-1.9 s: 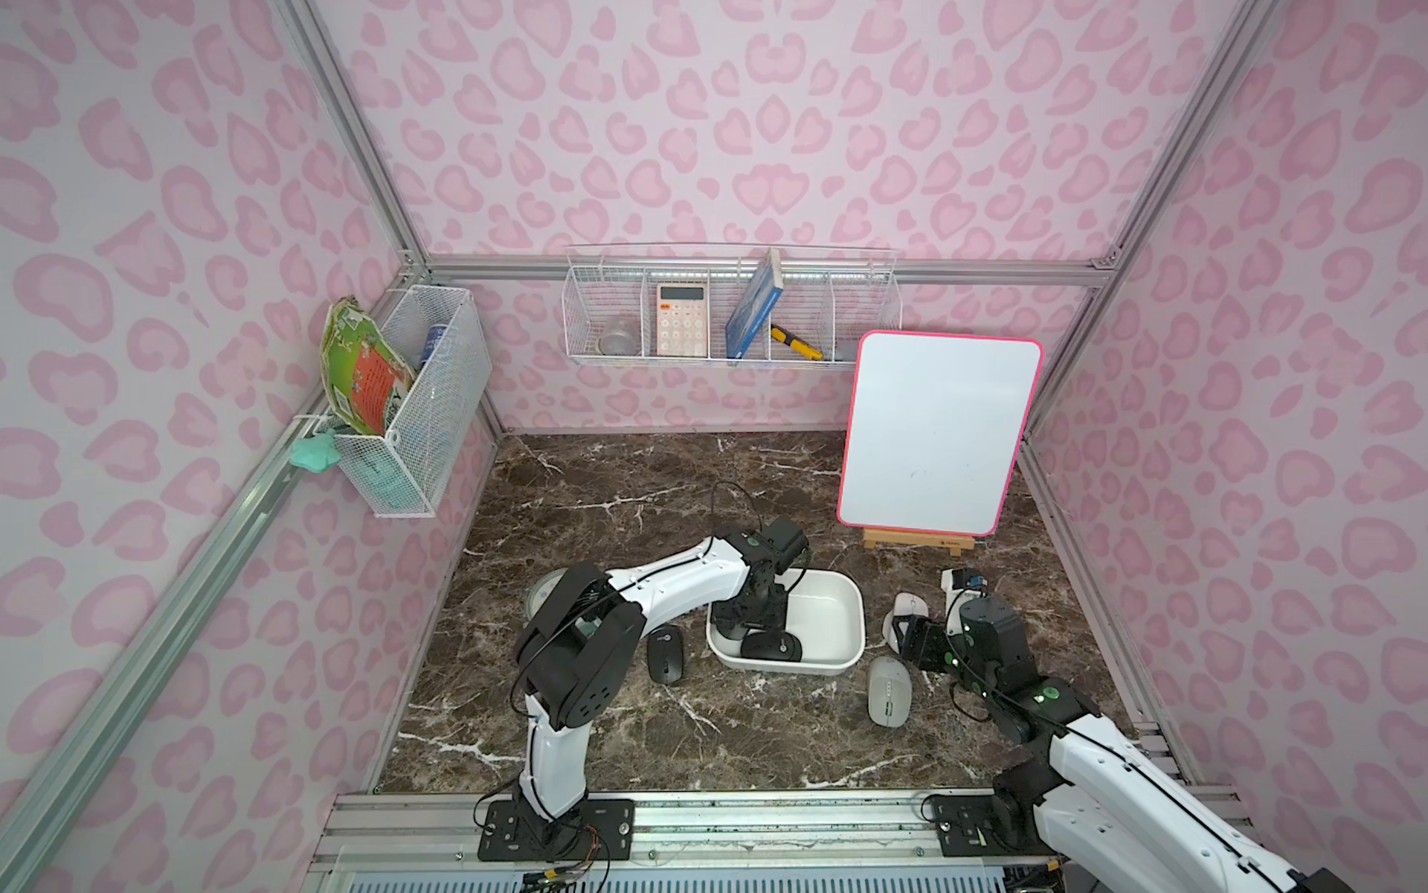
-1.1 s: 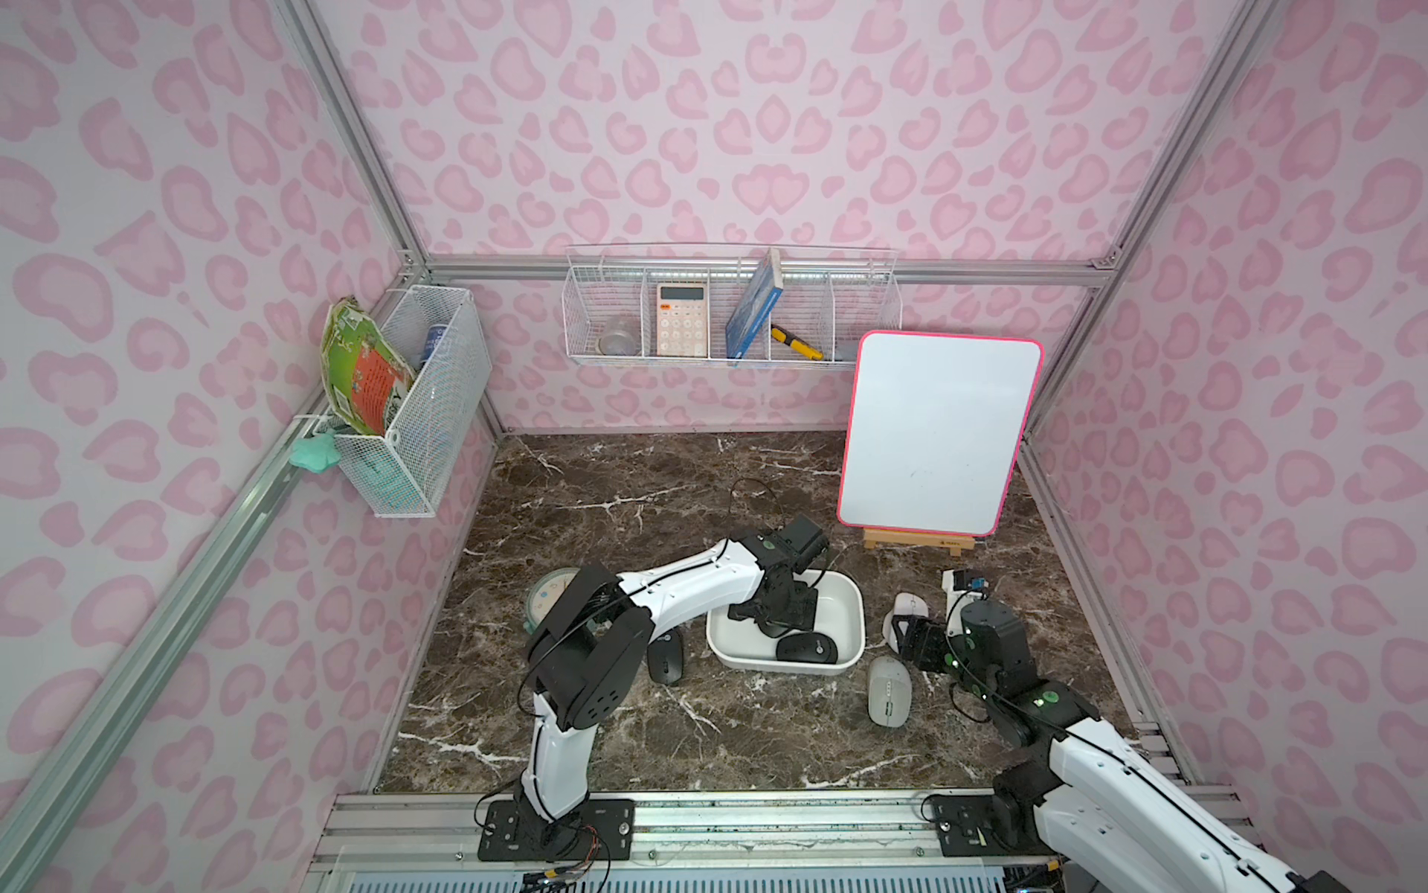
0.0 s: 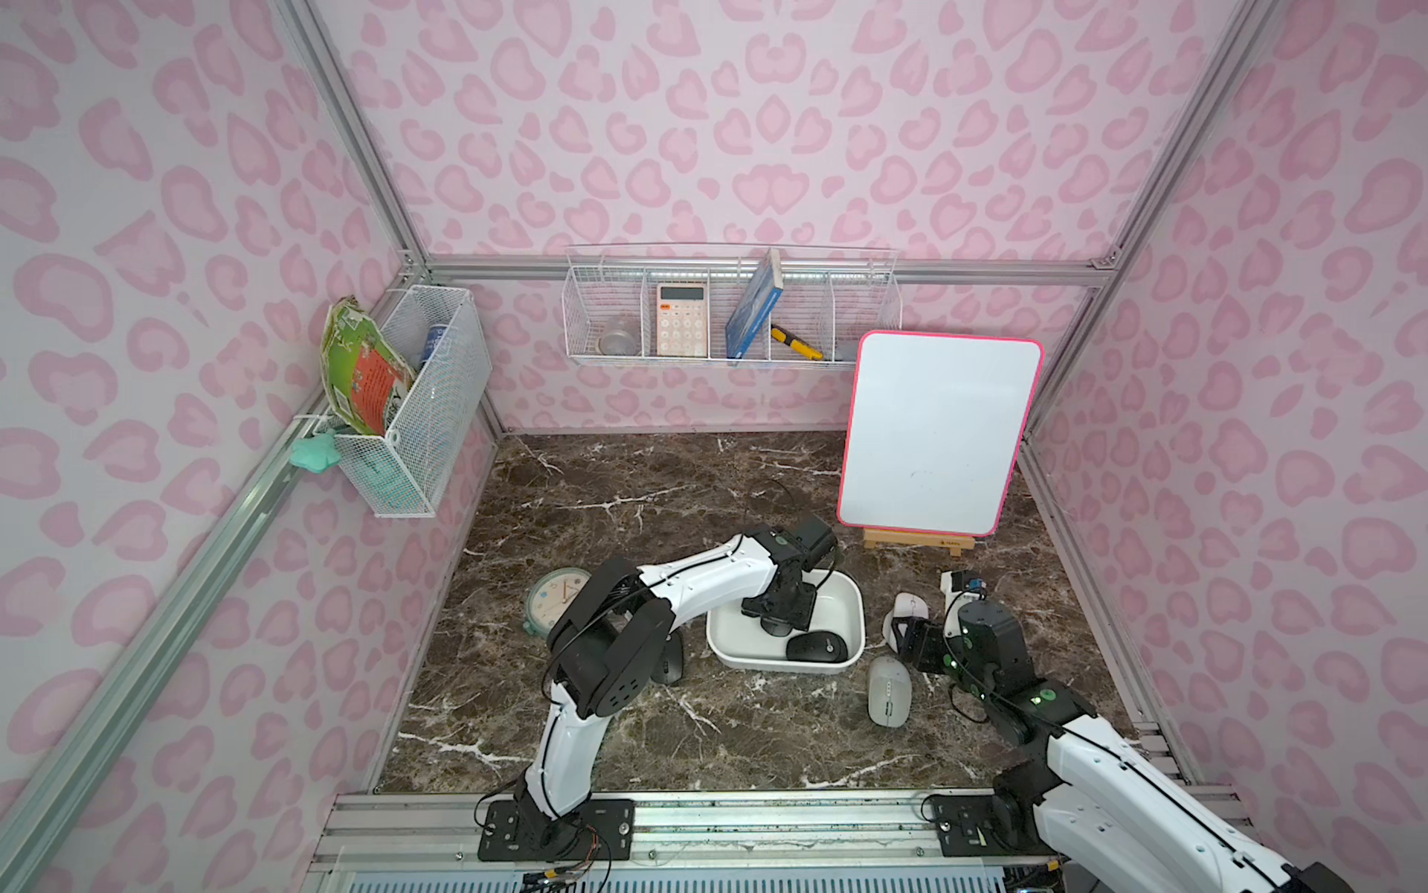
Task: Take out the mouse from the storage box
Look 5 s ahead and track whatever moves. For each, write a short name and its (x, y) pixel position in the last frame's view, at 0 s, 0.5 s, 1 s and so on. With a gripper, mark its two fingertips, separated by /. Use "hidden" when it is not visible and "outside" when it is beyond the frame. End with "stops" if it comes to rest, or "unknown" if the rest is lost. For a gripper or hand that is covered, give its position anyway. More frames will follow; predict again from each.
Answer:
dark gray mouse: (781, 612) (743, 630) (713, 657) (704, 691) (696, 719) stops
robot's left gripper: (765, 611)/(800, 620) (742, 615)/(779, 622) (691, 667)/(731, 674) (665, 717)/(705, 724) (671, 720)/(723, 729) (656, 671)/(718, 671) (613, 634)/(672, 617) (605, 643)/(663, 625) stops
robot's right gripper: (893, 621)/(933, 627) (893, 621)/(933, 626) (892, 620)/(931, 626) (887, 613)/(926, 618) (887, 609)/(926, 614) (852, 606)/(892, 602) (792, 639)/(826, 623) (783, 644)/(813, 630) (770, 614)/(799, 599) (779, 656)/(806, 634) (764, 622)/(792, 601)

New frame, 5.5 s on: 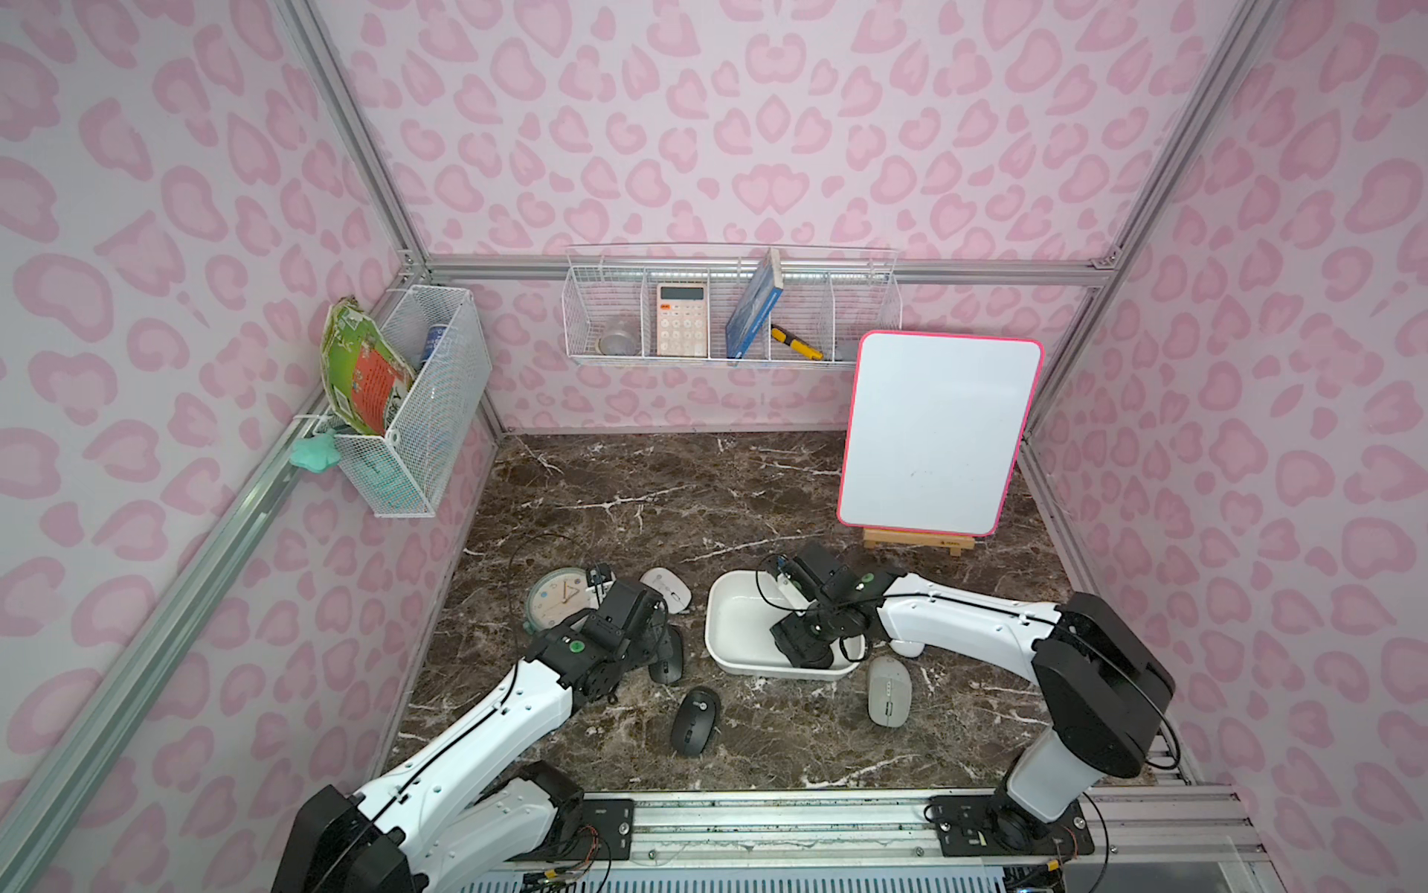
black mouse: (803, 650) (808, 650) (806, 650) (801, 685) (794, 720) (789, 731) stops
robot's left gripper: (598, 648)/(657, 630) (600, 646)/(658, 628) (599, 645)/(657, 627) (589, 641)/(648, 621) (578, 640)/(638, 617) (575, 637)/(635, 614) (574, 637)/(634, 614) (573, 637)/(633, 613) (574, 624)/(633, 601) (582, 574)/(642, 557) (514, 580)/(570, 552)
robot's right gripper: (778, 645)/(815, 617) (790, 651)/(816, 633) (784, 635)/(810, 615) (774, 682)/(796, 651) (771, 723)/(789, 688) (772, 740)/(788, 703) (769, 746)/(787, 703) (764, 736)/(786, 686) (824, 613)/(875, 586) (933, 570)/(998, 581) (969, 557)/(1037, 575)

